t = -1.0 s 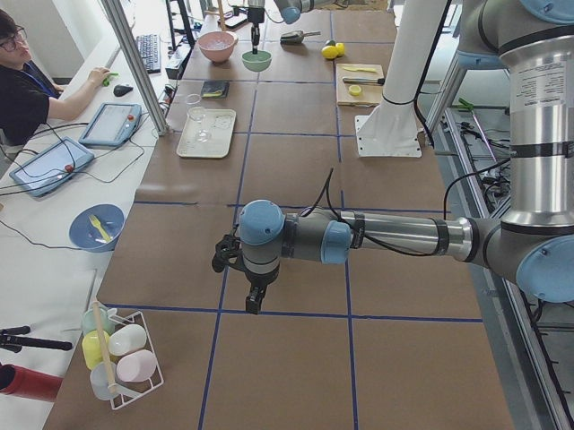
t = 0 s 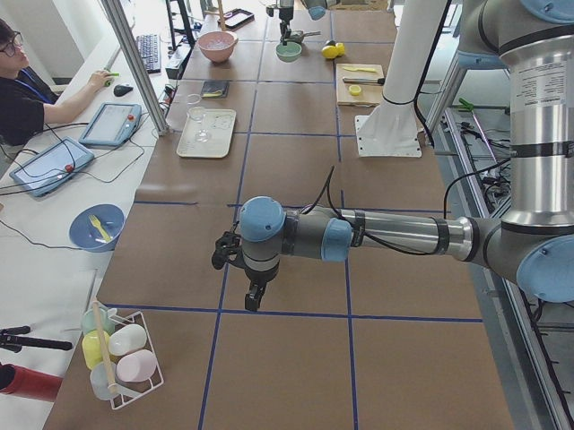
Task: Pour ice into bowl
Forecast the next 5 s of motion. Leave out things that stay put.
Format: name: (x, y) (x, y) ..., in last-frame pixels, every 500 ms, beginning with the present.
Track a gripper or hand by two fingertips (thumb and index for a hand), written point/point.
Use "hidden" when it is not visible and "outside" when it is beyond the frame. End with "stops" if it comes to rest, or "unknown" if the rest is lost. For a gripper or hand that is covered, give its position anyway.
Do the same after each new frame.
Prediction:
green-handled reacher stick: (117, 53) (117, 53) (117, 53) (117, 53) (117, 53) (117, 53) (115, 52) (112, 51) (107, 44) (101, 38) (99, 35)
hand on the right: (107, 72)/(113, 76) (107, 72)/(113, 76) (107, 72)/(113, 76) (107, 72)/(113, 76) (107, 72)/(113, 76) (106, 71)/(113, 76) (101, 70)/(108, 75) (97, 68)/(103, 74) stops
hand on the left: outside outside outside outside outside outside outside (62, 83)/(65, 92) (73, 72)/(75, 81) (84, 61)/(86, 70) (90, 56)/(92, 65)
robot's left gripper: (256, 305)/(268, 274) (256, 305)/(268, 274) (256, 304)/(268, 274) (255, 304)/(267, 274) (256, 306)/(268, 275) (257, 307)/(268, 276) (260, 311)/(271, 280) (266, 316)/(276, 284) stops
robot's right gripper: (285, 45)/(285, 45) (285, 48)/(285, 48) (285, 51)/(285, 50) (281, 43)/(278, 39) (281, 13)/(277, 6) outside (293, 0)/outside (294, 7)/outside stops

